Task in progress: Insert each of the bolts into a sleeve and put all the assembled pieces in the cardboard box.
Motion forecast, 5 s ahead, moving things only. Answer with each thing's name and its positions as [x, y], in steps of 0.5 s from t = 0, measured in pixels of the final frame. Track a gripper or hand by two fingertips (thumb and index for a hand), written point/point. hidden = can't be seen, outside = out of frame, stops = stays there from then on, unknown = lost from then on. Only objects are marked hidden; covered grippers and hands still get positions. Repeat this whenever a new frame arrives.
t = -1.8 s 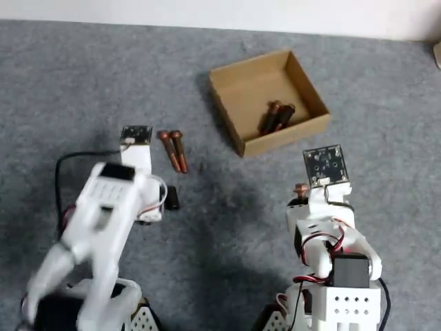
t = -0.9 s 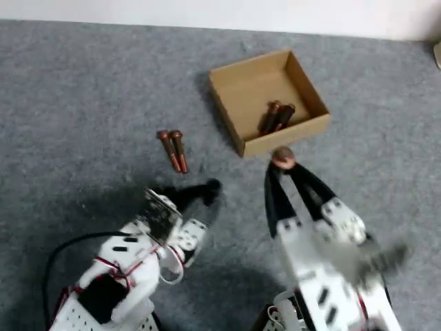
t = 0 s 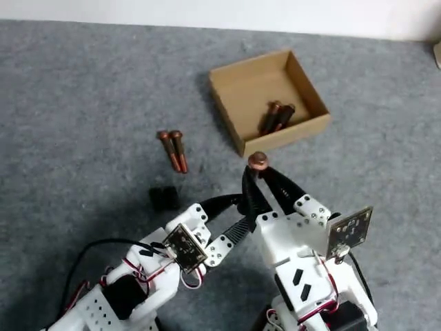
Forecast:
copper bolt: [256, 177] [254, 172] [253, 170] [253, 173] [249, 181] [239, 186] [229, 191] [224, 171] [226, 105] hidden hidden
black sleeve: [245, 205] [245, 206] [243, 205] [238, 200] [232, 192] [231, 192] [230, 191] [224, 172] [226, 104] hidden hidden
left gripper: [241, 197]/[253, 213] [241, 198]/[252, 213] [239, 197]/[251, 212] [234, 192]/[247, 207] [228, 184]/[241, 199] [226, 183]/[239, 198] [225, 183]/[237, 197] [220, 164]/[235, 174] [221, 102]/[238, 108] [249, 108]/[265, 112] [253, 120]/[270, 122]
right gripper: [247, 166]/[263, 170] [245, 163]/[259, 164] [245, 161]/[258, 161] [245, 163]/[260, 165] [240, 169]/[256, 172] [232, 180]/[269, 167] [223, 191]/[281, 161] [260, 163]/[320, 155] [273, 152]/[331, 152] [308, 147]/[366, 159] [323, 153]/[380, 171]

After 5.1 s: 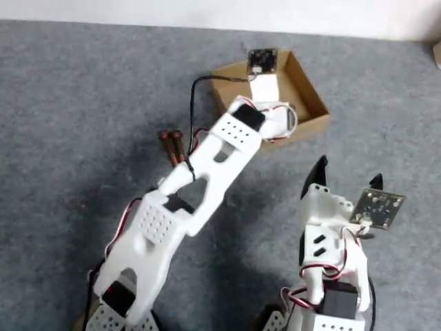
left gripper: [253, 121]/[269, 123] [257, 113]/[283, 121] [262, 100]/[298, 114] [205, 61]/[237, 75] [68, 163]/[108, 173] [124, 169]/[149, 177] [110, 177]/[132, 179] [94, 174]/[114, 170] [84, 172]/[104, 165] stops
right gripper: [325, 155]/[381, 173] [325, 155]/[381, 173] [325, 155]/[382, 173] [321, 155]/[378, 172] [315, 156]/[371, 171] [289, 162]/[346, 167] [252, 179]/[307, 170] [222, 190]/[275, 163] [167, 182]/[210, 147] [159, 179]/[198, 153] [160, 192]/[195, 179]

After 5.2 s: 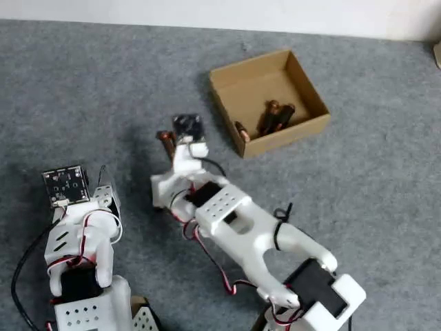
black sleeve: hidden hidden hidden hidden hidden hidden [239, 170] [242, 174] [241, 175] [237, 180] [233, 185]
left gripper: [83, 172]/[103, 165] [79, 172]/[99, 165] [79, 172]/[99, 165] [79, 172]/[99, 165] [95, 162]/[116, 157] [111, 151]/[133, 149] [149, 149]/[169, 146] [157, 151]/[176, 146] [161, 149]/[175, 145] [160, 151]/[174, 148] [159, 152]/[173, 152]
right gripper: [161, 197]/[194, 190] [163, 199]/[190, 194] [163, 199]/[184, 196] [164, 195]/[180, 193] [188, 180]/[205, 178] [212, 164]/[229, 162] [230, 164]/[247, 162] [234, 168]/[250, 165] [233, 169]/[249, 166] [229, 175]/[244, 170] [224, 180]/[239, 174]

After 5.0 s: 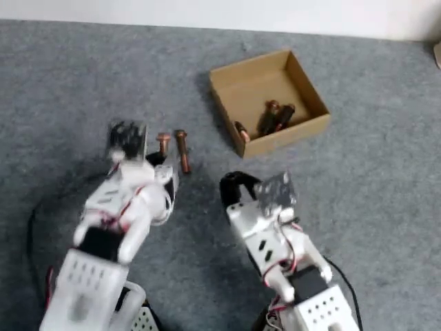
copper bolt: [164, 153] [184, 137] [204, 152] [209, 158] [206, 155] [204, 155] [201, 153] [201, 154] [204, 158] [208, 164] [208, 163]
black sleeve: [233, 185] [219, 191] [219, 191] [224, 189] [224, 189] [225, 188] [218, 193] [206, 211] [210, 210] [219, 205] [220, 202]
left gripper: [159, 152]/[173, 152] [181, 132]/[194, 132] [201, 146]/[214, 146] [205, 151]/[218, 151] [199, 148]/[214, 146] [196, 150]/[210, 148] [194, 147]/[207, 146] [194, 147]/[207, 147] [197, 152]/[210, 151] [200, 158]/[214, 156] [200, 157]/[213, 156]
right gripper: [224, 180]/[239, 174] [210, 186]/[224, 179] [211, 186]/[225, 179] [216, 184]/[229, 177] [215, 183]/[230, 176] [216, 182]/[231, 175] [209, 187]/[223, 180] [196, 206]/[211, 197] [201, 205]/[215, 196] [209, 199]/[224, 191] [211, 196]/[225, 188]

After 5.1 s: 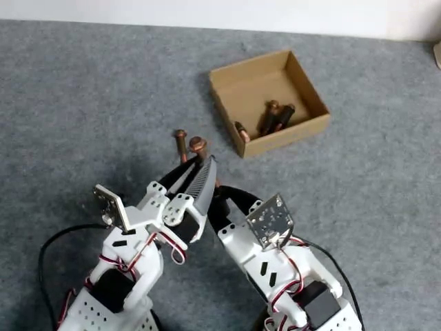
copper bolt: [207, 163] [208, 161] [209, 160] [211, 164] [218, 173] [225, 183] [227, 190] [226, 189] [239, 183] [265, 125] [289, 124]
black sleeve: [220, 201] [221, 199] [221, 197] [222, 196] [226, 192] [229, 189] [227, 189] [226, 188] [239, 182] [265, 122] [289, 116]
left gripper: [199, 157]/[213, 155] [199, 155]/[213, 154] [201, 154]/[215, 153] [202, 156]/[219, 157] [206, 161]/[227, 164] [210, 166]/[236, 172] [189, 161]/[229, 168] [150, 143]/[186, 134] [152, 150]/[173, 147] [147, 148]/[168, 145] [147, 148]/[168, 145]
right gripper: [211, 195]/[225, 188] [211, 193]/[225, 185] [212, 191]/[225, 183] [213, 190]/[227, 181] [216, 186]/[231, 178] [219, 183]/[236, 175] [218, 183]/[235, 175] [216, 182]/[233, 174] [230, 173]/[247, 168] [252, 112]/[270, 108] [281, 114]/[298, 114]

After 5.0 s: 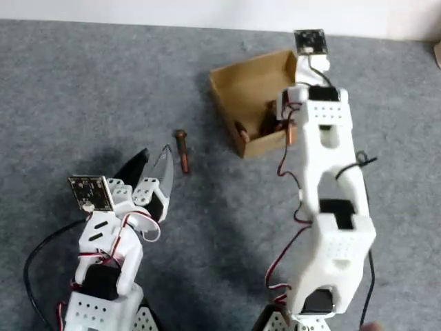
copper bolt: [242, 132] [239, 128] [237, 125] stops
copper bolt: [289, 124] [287, 114] [291, 108] [299, 108] stops
black sleeve: [289, 116] [287, 107] [291, 105] [299, 107] hidden hidden [300, 108] stops
copper bolt in black sleeve: [269, 120] [268, 120] [264, 119] [253, 116] stops
left gripper: [147, 148]/[168, 145] [147, 148]/[168, 144] [146, 149]/[167, 143] [166, 161]/[187, 161] [136, 168]/[161, 169] [144, 156]/[167, 157] [161, 143]/[182, 145] [170, 140]/[190, 141] [173, 141]/[191, 141] [175, 141]/[190, 141] [178, 141]/[189, 141]
right gripper: [281, 114]/[298, 114] [279, 106]/[297, 106] [282, 95]/[307, 96] [295, 76]/[328, 79] [269, 88]/[317, 87] [269, 146]/[312, 142] [273, 191]/[308, 186] [270, 199]/[303, 193] stops
human hand: [360, 330]/[373, 324] [337, 327]/[367, 303] outside outside outside outside outside outside outside outside outside

